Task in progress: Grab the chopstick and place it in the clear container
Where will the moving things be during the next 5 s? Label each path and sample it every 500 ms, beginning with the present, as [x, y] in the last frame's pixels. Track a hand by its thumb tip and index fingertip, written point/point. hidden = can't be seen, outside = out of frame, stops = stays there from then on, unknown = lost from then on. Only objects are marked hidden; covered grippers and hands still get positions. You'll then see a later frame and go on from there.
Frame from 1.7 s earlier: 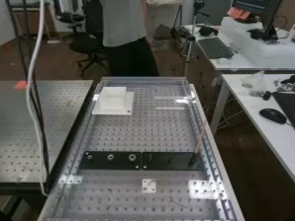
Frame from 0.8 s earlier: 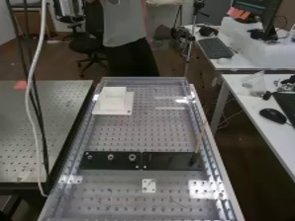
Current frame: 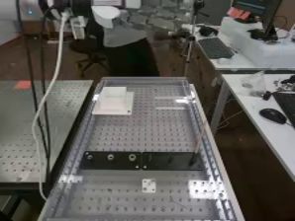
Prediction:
five-fingered robot hand: [156, 13]/[189, 6] [162, 31]/[200, 25] [169, 51]/[211, 48] [177, 81]/[221, 89] [186, 103]/[222, 114] [193, 117]/[224, 121] [195, 120]/[221, 125] [195, 122]/[218, 127] [195, 124]/[216, 129] [196, 125]/[214, 129] [197, 125]/[214, 128]
human hand in dark glove on the left: outside outside [158, 9]/[164, 14] [162, 16]/[168, 23] [166, 24]/[172, 29] [168, 27]/[174, 32] [167, 29]/[173, 34] stops

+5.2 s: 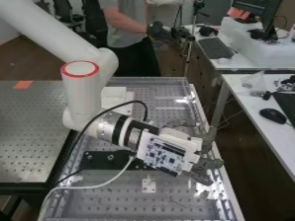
wooden chopstick: [200, 141] [200, 141] [198, 141] [197, 141] [197, 141] [196, 141] [197, 139] [199, 136] hidden hidden [185, 80]
five-fingered robot hand: [198, 124]/[214, 127] [196, 126]/[205, 126] [196, 128]/[202, 127] [197, 129]/[202, 129] [197, 132]/[201, 130] [197, 134]/[200, 132] [198, 134]/[201, 132] [200, 127]/[204, 126] [204, 108]/[212, 108] [203, 75]/[210, 76] [181, 58]/[187, 58]
human hand in dark glove on the left: [167, 30]/[171, 35] [168, 31]/[171, 35] [168, 31]/[171, 35] [169, 31]/[172, 35] [168, 31]/[171, 35] [168, 31]/[171, 35] [169, 30]/[172, 33] [169, 25]/[173, 28] [169, 12]/[173, 15] [165, 2]/[169, 5] [160, 2]/[164, 5]

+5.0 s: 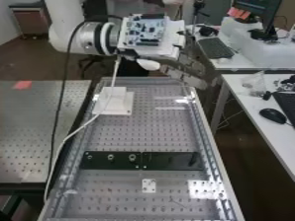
wooden chopstick: [185, 80] [170, 67] [165, 72] [161, 77] [163, 85] [167, 91] [169, 95] [170, 97] stops
five-fingered robot hand: [181, 58]/[187, 58] [171, 53]/[177, 53] [169, 60]/[174, 61] [168, 67]/[173, 69] [171, 77]/[176, 79] [176, 87]/[183, 88] [180, 92]/[187, 93] [178, 90]/[191, 93] [177, 65]/[199, 68] [182, 34]/[211, 32] [192, 16]/[224, 12]
human hand in dark glove on the left: [160, 2]/[164, 5] [159, 3]/[162, 6] [159, 6]/[162, 9] [159, 10]/[162, 13] [161, 14]/[164, 17] [162, 16]/[164, 20] [163, 18]/[165, 22] [162, 15]/[167, 18] outside outside outside
bare human hand on the right: outside outside outside outside outside [152, 42]/[154, 47] [152, 42]/[154, 48] [153, 42]/[155, 47] outside [170, 45]/[174, 50] [188, 41]/[194, 44]

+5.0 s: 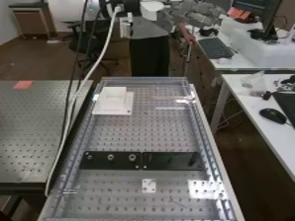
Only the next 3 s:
five-fingered robot hand: [192, 16]/[224, 12] [205, 20]/[237, 18] [213, 20]/[246, 18] [216, 18]/[249, 16] [214, 17]/[248, 14] [213, 15]/[248, 12] [212, 13]/[247, 9]
bare human hand on the right: [188, 41]/[194, 44] [200, 46]/[209, 48] [206, 48]/[216, 49] [206, 48]/[217, 48] [206, 48]/[217, 48] [186, 48]/[190, 52] [182, 39]/[188, 40]

